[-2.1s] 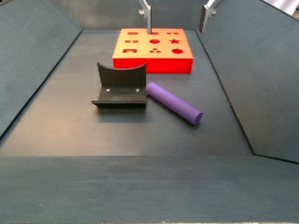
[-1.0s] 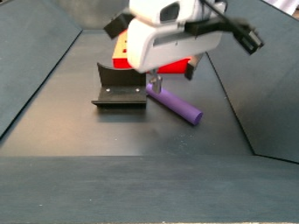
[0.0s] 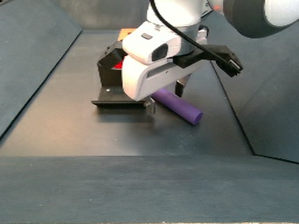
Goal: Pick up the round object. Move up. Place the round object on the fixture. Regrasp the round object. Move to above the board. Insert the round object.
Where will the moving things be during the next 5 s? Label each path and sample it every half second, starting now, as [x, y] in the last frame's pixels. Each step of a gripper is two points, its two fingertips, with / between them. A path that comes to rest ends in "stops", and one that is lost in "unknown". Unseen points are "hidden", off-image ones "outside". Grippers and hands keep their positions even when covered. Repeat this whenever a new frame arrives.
purple cylinder: [174, 103] [172, 106] [175, 109] [177, 100] [179, 91] [182, 77] [188, 48] [177, 25] [157, 17] [140, 17] [121, 23]
gripper: [152, 111]/[176, 96] [160, 108]/[170, 102] [162, 112]/[172, 105] [165, 110]/[175, 103] [166, 96]/[178, 90] [167, 81]/[179, 75] [170, 55]/[183, 49] [161, 30]/[176, 27] [137, 19]/[155, 20] [128, 20]/[146, 22] [112, 22]/[130, 24]

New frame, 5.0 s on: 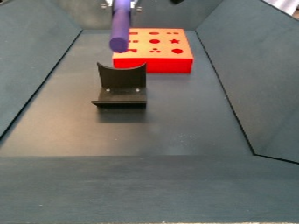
purple cylinder: [121, 23] [120, 24] [120, 42] [121, 60] [121, 70] stops
gripper: [112, 22]/[130, 24] [111, 20]/[129, 21] [112, 29]/[129, 29] [113, 62]/[128, 61] [113, 67]/[128, 66] [103, 67]/[136, 66] [99, 45]/[135, 44] [94, 20]/[133, 19] outside stops

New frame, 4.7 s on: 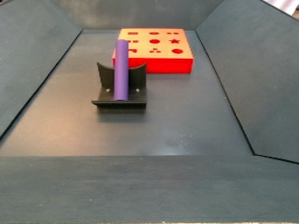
purple cylinder: [121, 70] [121, 70] [121, 70] [121, 70] [121, 70] [121, 70] [121, 70] [121, 70] [115, 58] [110, 40] [104, 21]
gripper: outside outside outside outside outside [98, 8]/[137, 6] [102, 37]/[137, 36] [111, 55]/[132, 55] [108, 42]/[124, 41] [100, 15]/[118, 13] outside

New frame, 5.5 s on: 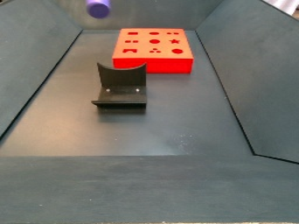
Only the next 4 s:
purple cylinder: [98, 3] hidden hidden hidden [156, 2] [155, 10] [155, 18] [155, 22] [153, 25]
gripper: outside outside outside outside outside outside [148, 0]/[161, 1] [147, 4]/[159, 5] [146, 19]/[158, 20]

